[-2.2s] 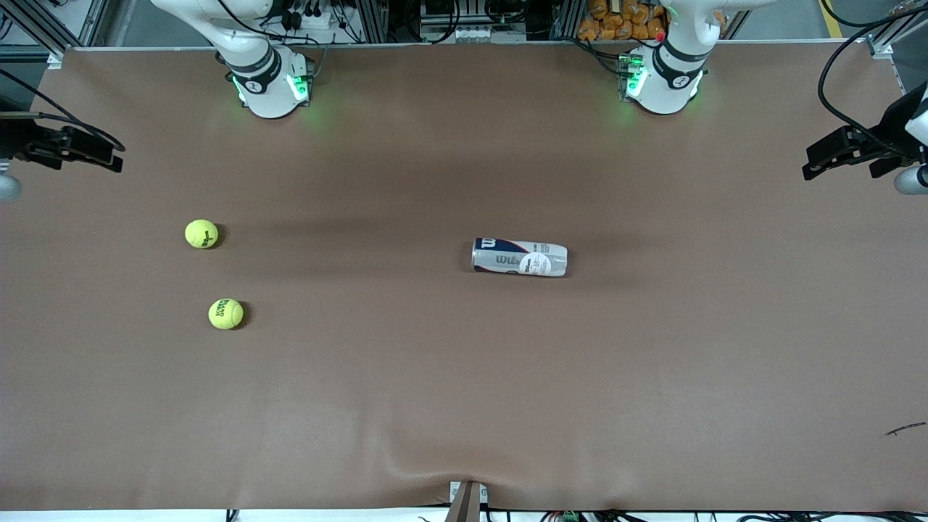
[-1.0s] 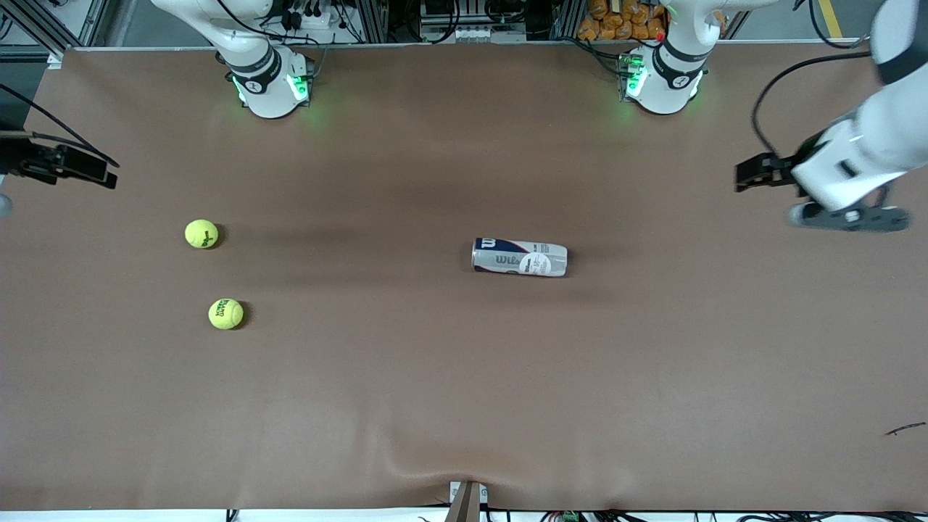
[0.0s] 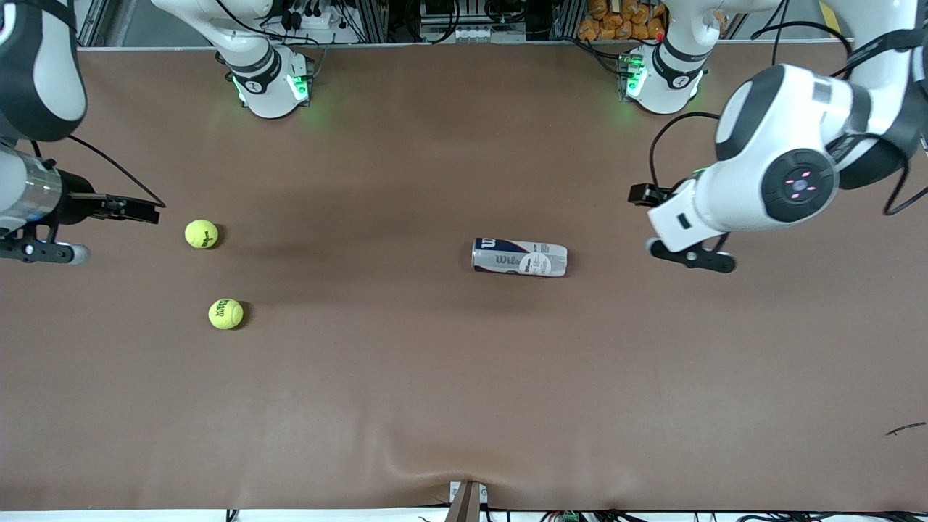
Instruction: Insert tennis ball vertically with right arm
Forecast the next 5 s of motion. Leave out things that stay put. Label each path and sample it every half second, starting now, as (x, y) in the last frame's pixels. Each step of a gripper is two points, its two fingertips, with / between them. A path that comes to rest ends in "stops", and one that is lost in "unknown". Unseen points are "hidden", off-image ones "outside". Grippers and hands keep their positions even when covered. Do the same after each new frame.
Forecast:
yellow tennis ball: (202, 233) (202, 233) (202, 233) (200, 235) (200, 235) (197, 235) (189, 235) (137, 239) (102, 249) (105, 254) (127, 252)
robot's left gripper: (640, 201)/(689, 211) (608, 194)/(648, 222) (595, 210)/(613, 252) (537, 203)/(537, 243) (538, 219)/(536, 258) (530, 226)/(529, 263) (527, 228)/(528, 264) (530, 233)/(530, 268) (531, 234)/(531, 269) (531, 238)/(531, 266) (531, 244)/(532, 271)
robot's right gripper: (106, 213)/(155, 218) (127, 208)/(171, 214) (157, 209)/(195, 216) (170, 220)/(204, 226) (179, 230)/(213, 234) (184, 227)/(215, 232) (183, 228)/(206, 231) (134, 231)/(160, 235) (85, 243)/(117, 244) (102, 248)/(137, 248) (124, 245)/(155, 246)

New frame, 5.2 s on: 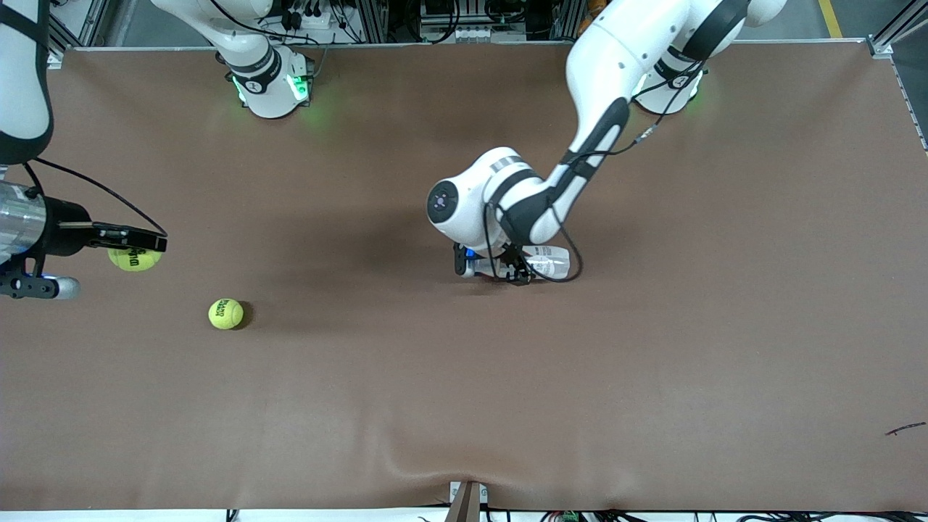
yellow tennis ball: (135, 251) (170, 242) (208, 233) (245, 224) (271, 223) (306, 229) (354, 238) (397, 247) (417, 250) (422, 252) (423, 255)
white and blue tennis ball can: (518, 261) (492, 269) (465, 271) (448, 275) (442, 280) (443, 282) (439, 276) (434, 270) stops
robot's left gripper: (530, 246)/(532, 274) (509, 256)/(513, 286) (478, 257)/(482, 289) (459, 265)/(463, 298) (452, 272)/(453, 306) (449, 274)/(449, 307) (435, 269)/(435, 300) (431, 262)/(432, 291) stops
robot's right gripper: (132, 243)/(164, 246) (167, 232)/(198, 242) (205, 221)/(232, 239) (244, 211)/(270, 232) (273, 209)/(298, 233) (308, 214)/(332, 240) (359, 227)/(379, 255) (400, 232)/(419, 260) (420, 230)/(440, 256) stops

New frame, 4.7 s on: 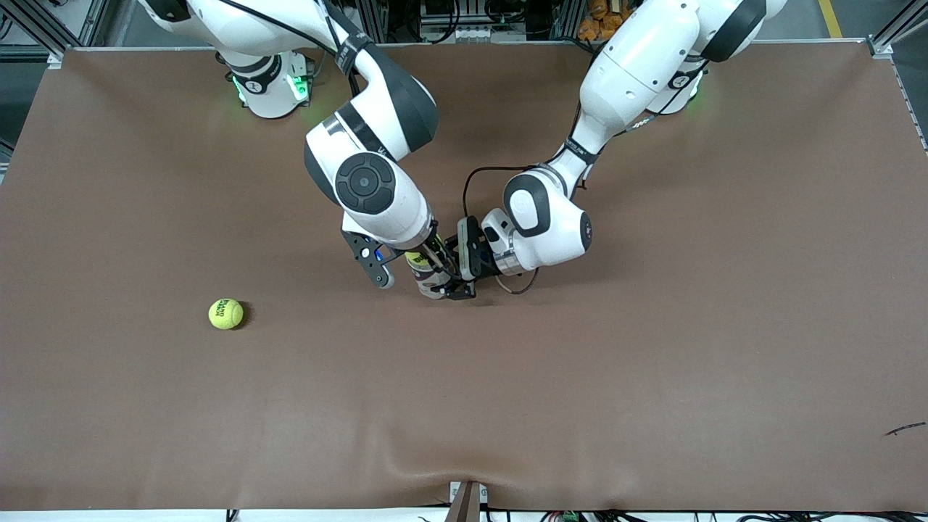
yellow tennis ball: (226, 313) (226, 313) (226, 313) (226, 313) (226, 313) (226, 313) (226, 313) (226, 313) (231, 311) (261, 299) (342, 273)
robot's right gripper: (421, 231)/(439, 258) (419, 229)/(441, 261) (415, 228)/(439, 265) (315, 261)/(344, 296) (219, 295)/(256, 317) (203, 308)/(240, 318) (203, 312)/(238, 315) (208, 309)/(242, 314) (214, 309)/(239, 313) (250, 292)/(276, 302) (332, 265)/(357, 283)

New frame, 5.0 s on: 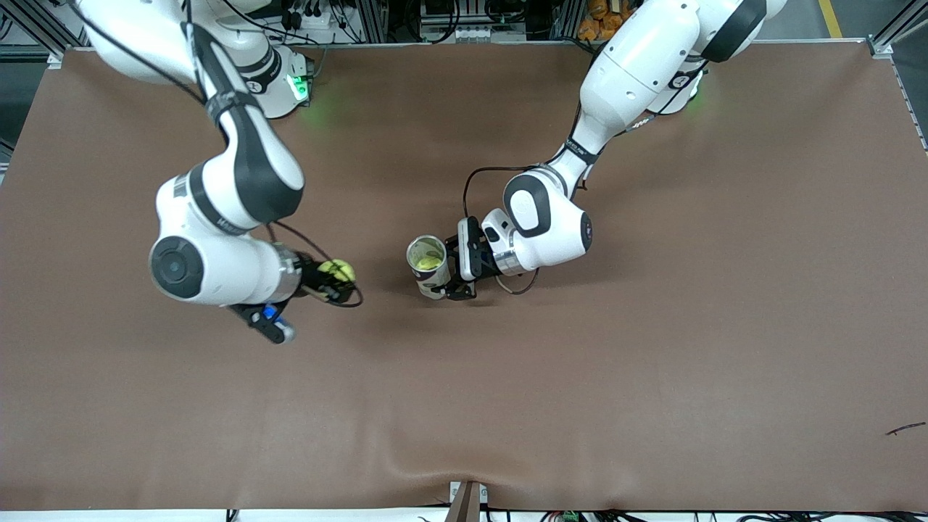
yellow tennis ball: (336, 276) (397, 246) (417, 246) (426, 251) (428, 259) stops
robot's left gripper: (433, 260)/(434, 289) (433, 260)/(434, 289) (433, 260)/(435, 289) (433, 260)/(435, 290) (433, 260)/(435, 290) (434, 259)/(436, 291) (437, 257)/(438, 294) (441, 258)/(444, 295) (452, 257)/(456, 295) (468, 248)/(472, 287) (520, 255)/(519, 295)
robot's right gripper: (325, 268)/(350, 285) (390, 234)/(410, 259) (416, 232)/(434, 258) (415, 235)/(436, 266) (412, 232)/(437, 269) (398, 237)/(425, 272) (334, 245)/(369, 275) (246, 244)/(286, 264) (152, 233)/(196, 239) (62, 217)/(116, 212) (32, 189)/(92, 188)

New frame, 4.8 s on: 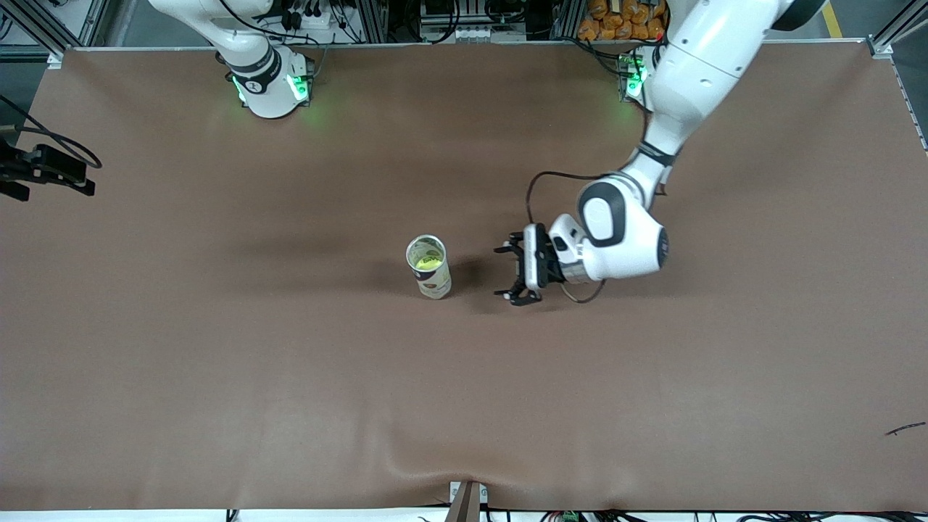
robot's left gripper: (497, 253)/(498, 292) (554, 254)/(553, 294) (616, 252)/(619, 292) (647, 252)/(666, 289) (662, 257)/(688, 290) (675, 241)/(720, 258) (778, 224)/(833, 228) (808, 174)/(867, 168) (804, 162)/(862, 156) (807, 173)/(865, 166) (801, 175)/(861, 170)

